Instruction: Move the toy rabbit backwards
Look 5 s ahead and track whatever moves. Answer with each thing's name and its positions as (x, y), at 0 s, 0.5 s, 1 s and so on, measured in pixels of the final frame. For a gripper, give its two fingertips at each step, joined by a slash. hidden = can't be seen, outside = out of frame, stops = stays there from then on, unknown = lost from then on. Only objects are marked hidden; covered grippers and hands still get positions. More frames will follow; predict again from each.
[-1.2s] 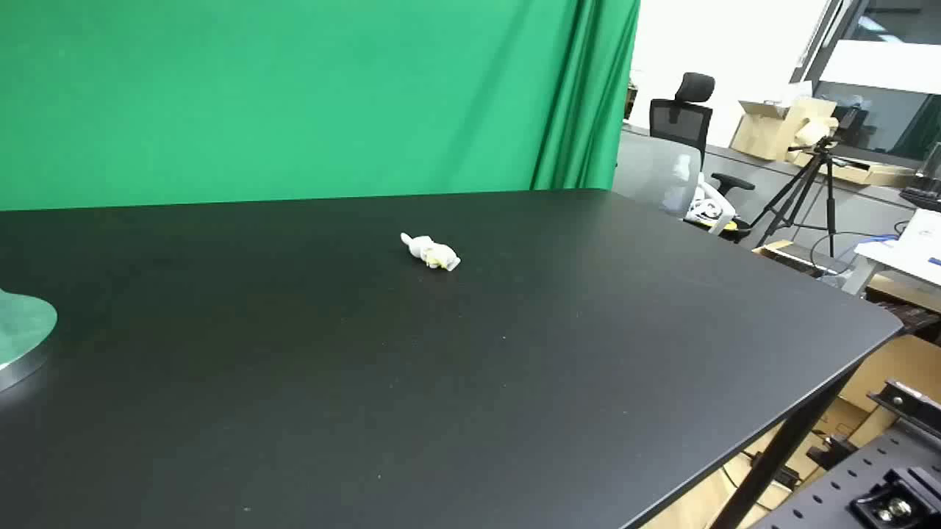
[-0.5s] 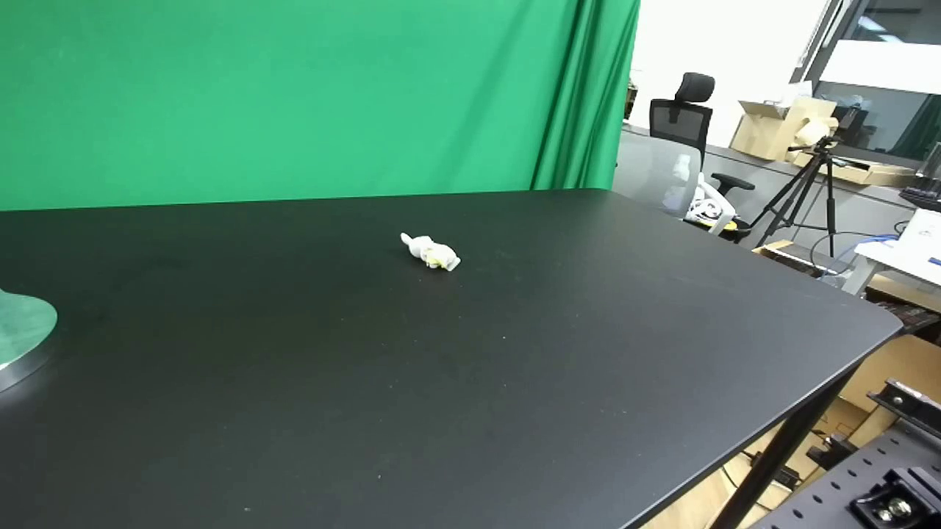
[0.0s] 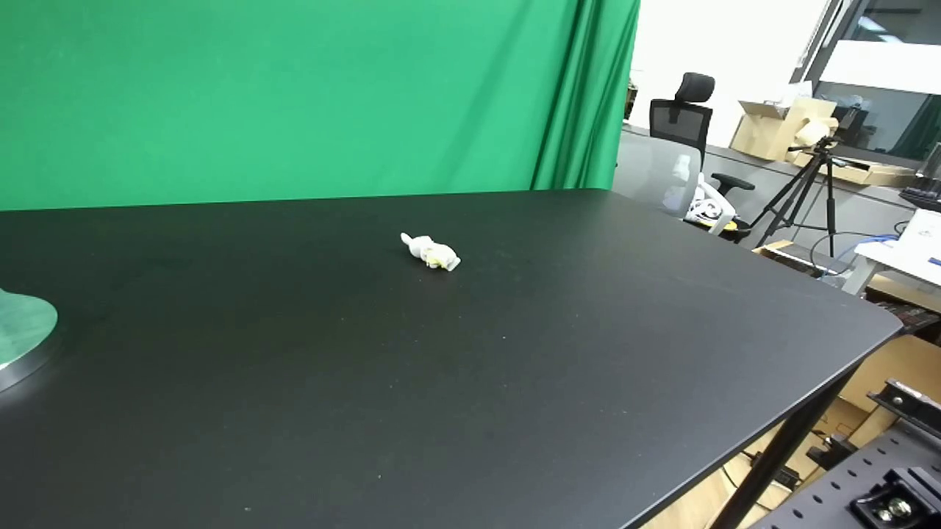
gripper: outside outside outside/(472, 9) (492, 20)/(450, 22) (487, 48)/(439, 56) (477, 122)/(432, 133) (456, 170)/(410, 183) (461, 205)/(417, 222) (461, 211)/(418, 228) (451, 246)/(408, 260) (428, 244)/(407, 251)

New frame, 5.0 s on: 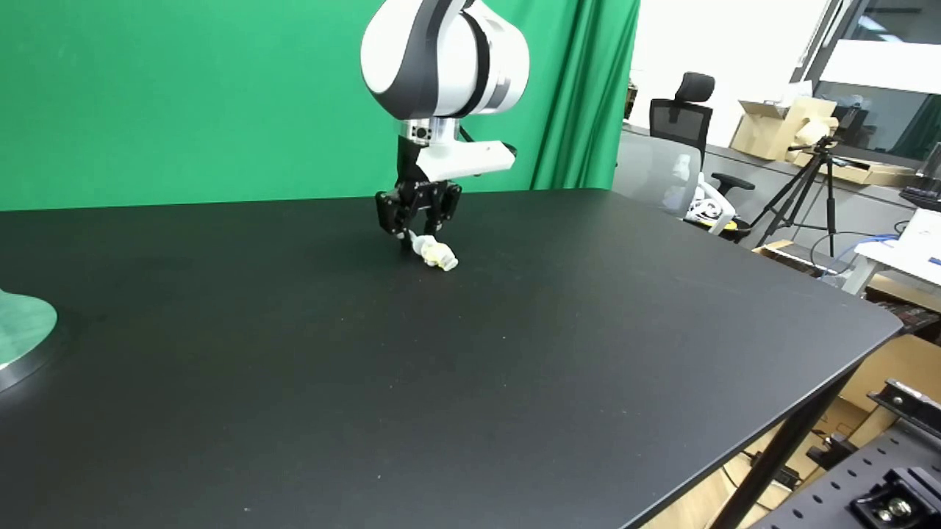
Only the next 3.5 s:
white toy rabbit: (432, 251) (437, 246) (459, 238) (498, 250) (538, 262) (543, 283) (535, 303) (535, 303)
gripper: (428, 244)/(407, 251) (409, 250)/(403, 252) (434, 246)/(428, 248) (490, 260)/(484, 261) (512, 262)/(505, 264) (530, 271)/(513, 275) (545, 258)/(499, 268) (549, 220)/(490, 238)

